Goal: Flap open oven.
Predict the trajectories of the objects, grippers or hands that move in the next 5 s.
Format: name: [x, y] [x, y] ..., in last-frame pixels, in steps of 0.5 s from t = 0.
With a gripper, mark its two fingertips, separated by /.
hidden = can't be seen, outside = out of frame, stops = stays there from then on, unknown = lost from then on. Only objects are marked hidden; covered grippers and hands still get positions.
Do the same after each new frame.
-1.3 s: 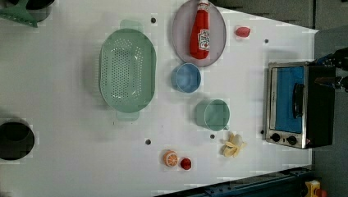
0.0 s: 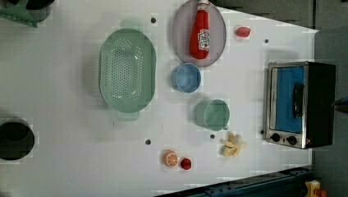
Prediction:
blue toaster oven door with black handle: [288, 100] [288, 100] [288, 100] [288, 100] [288, 100] [288, 100] [287, 100] [286, 100] [278, 99] [266, 98] [260, 98]
robot gripper: [333, 108]/[331, 104] [334, 106]/[332, 103] [334, 105]/[332, 103] [328, 104]/[326, 102] [313, 104]/[311, 102] [302, 103]/[299, 101] [301, 102]/[297, 101] [299, 102]/[294, 101] [281, 100]/[276, 99] [258, 99]/[253, 98] [248, 100]/[243, 99]

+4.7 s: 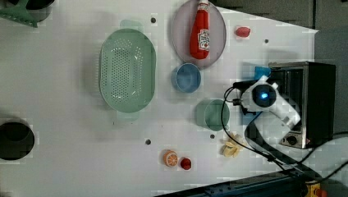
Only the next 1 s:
robot gripper: [249, 100]/[244, 99] [248, 100]/[242, 99] [255, 94]/[249, 92]

